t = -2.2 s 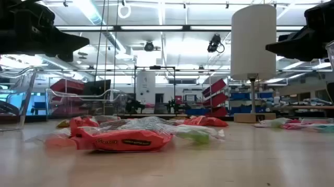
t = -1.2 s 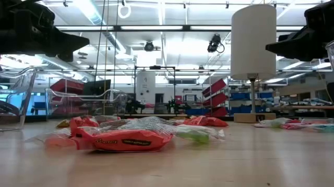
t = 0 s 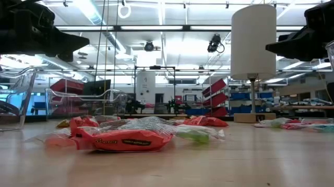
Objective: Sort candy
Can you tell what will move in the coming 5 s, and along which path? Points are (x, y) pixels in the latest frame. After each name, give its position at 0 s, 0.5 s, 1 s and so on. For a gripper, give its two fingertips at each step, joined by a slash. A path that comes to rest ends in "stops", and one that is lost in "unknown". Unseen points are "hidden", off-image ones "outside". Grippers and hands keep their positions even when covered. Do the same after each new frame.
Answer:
robot's left gripper: (88, 42)/(88, 41) (87, 30)/(87, 30) (86, 23)/(86, 22) (83, 13)/(83, 13) (89, 14)/(88, 13) (100, 12)/(100, 12) (104, 10)/(104, 10) (105, 15)/(105, 15) (105, 26)/(105, 26) (105, 25)/(105, 25) (106, 23)/(105, 22)
robot's right gripper: (267, 49)/(267, 49) (267, 48)/(266, 48) (266, 32)/(266, 32) (267, 20)/(267, 20) outside outside outside outside outside outside outside

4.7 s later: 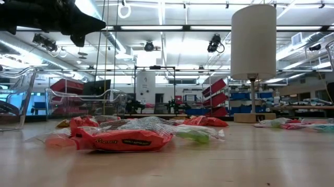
robot's left gripper: (105, 25)/(105, 24) (106, 23)/(105, 23) (106, 19)/(106, 18) (106, 17)/(106, 17) (106, 17)/(106, 17) (106, 20)/(106, 20) (106, 23)/(106, 22) (106, 24)/(106, 23) (106, 24)/(106, 24) (105, 28)/(105, 28) (105, 28)/(105, 28)
robot's right gripper: outside outside outside (155, 29)/(155, 29) (152, 70)/(152, 70) (156, 88)/(156, 88) (159, 90)/(159, 90) (160, 91)/(160, 91) (160, 92)/(160, 92) (162, 100)/(162, 100) (164, 104)/(166, 103)

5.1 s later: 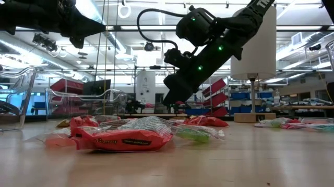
small red wrapped candy: (174, 123) (174, 123) (174, 123) (174, 123) (174, 123) (174, 123) (173, 122) (157, 91) (135, 44) (130, 31) (129, 30)
robot's left gripper: (105, 28)/(105, 28) (105, 28)/(105, 28) (105, 28)/(105, 28) (105, 28)/(105, 28) (105, 29)/(105, 28) (105, 29)/(105, 28) (105, 29)/(105, 28) (106, 26)/(106, 25) (110, 20)/(109, 19) (118, 30)/(118, 29) (123, 34)/(121, 31)
robot's right gripper: (164, 104)/(166, 103) (164, 105)/(166, 103) (164, 105)/(167, 103) (164, 105)/(167, 104) (163, 122)/(166, 120) (167, 126)/(169, 124) (167, 125)/(167, 125) (151, 77)/(151, 77) (136, 29)/(136, 29) (135, 19)/(135, 19) (135, 19)/(135, 19)

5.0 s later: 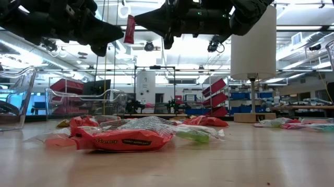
small red wrapped candy: (129, 30) (130, 31) (130, 30) (130, 28) (130, 26) (130, 26) (129, 23) (124, 25) (115, 32) (96, 54) (79, 71)
robot's left gripper: (124, 34)/(121, 31) (127, 37)/(124, 32) (127, 37)/(124, 33) (128, 36)/(125, 31) (127, 36)/(125, 32) (127, 34)/(126, 34) (126, 29)/(126, 29) (120, 37)/(120, 37) (108, 36)/(108, 36) (90, 58)/(90, 58) (73, 72)/(73, 72)
robot's right gripper: (135, 19)/(135, 19) (136, 21)/(136, 21) (136, 20)/(136, 20) (137, 17)/(137, 17) (137, 17)/(137, 17) (137, 18)/(137, 18) (141, 16)/(141, 20) (152, 19)/(153, 24) (156, 28)/(156, 33) (157, 32)/(158, 36) (157, 32)/(158, 36)

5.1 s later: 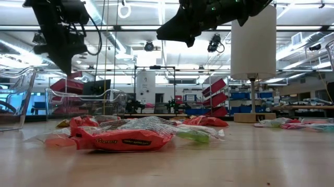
small red wrapped candy: (75, 75) (67, 84) (63, 89) (63, 93) (63, 94) (63, 95) (62, 96) (59, 105) (61, 118) stops
robot's left gripper: (69, 76)/(69, 76) (63, 83)/(63, 83) (60, 89)/(60, 89) (59, 91)/(59, 91) (59, 92)/(59, 92) (59, 92)/(59, 92) (58, 92)/(59, 93) (58, 92)/(59, 93) (62, 90)/(63, 91) (91, 66)/(92, 66) (116, 38)/(117, 37)
robot's right gripper: (157, 32)/(158, 36) (157, 32)/(158, 36) (157, 32)/(158, 36) (157, 32)/(158, 36) (157, 32)/(158, 36) (157, 32)/(158, 36) (157, 32)/(158, 36) (157, 32)/(158, 36) (157, 33)/(158, 37) (159, 40)/(160, 43) (170, 61)/(173, 63)

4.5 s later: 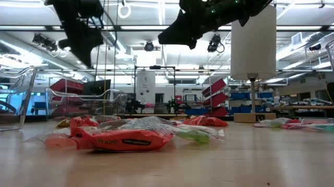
robot's left gripper: (91, 66)/(92, 66) (116, 38)/(117, 37) (132, 20)/(132, 19) (131, 13)/(131, 12) (128, 13)/(128, 12) (128, 15)/(127, 14) (126, 22)/(125, 20) (125, 25)/(124, 24) stops
robot's right gripper: (159, 40)/(160, 43) (170, 61)/(173, 63) (181, 73)/(183, 74) (180, 80)/(182, 80) (182, 104)/(184, 103) (183, 114)/(186, 112) (184, 113)/(185, 111) (184, 114)/(186, 112) (186, 124)/(188, 122) (186, 123)/(187, 123) (185, 121)/(185, 121)

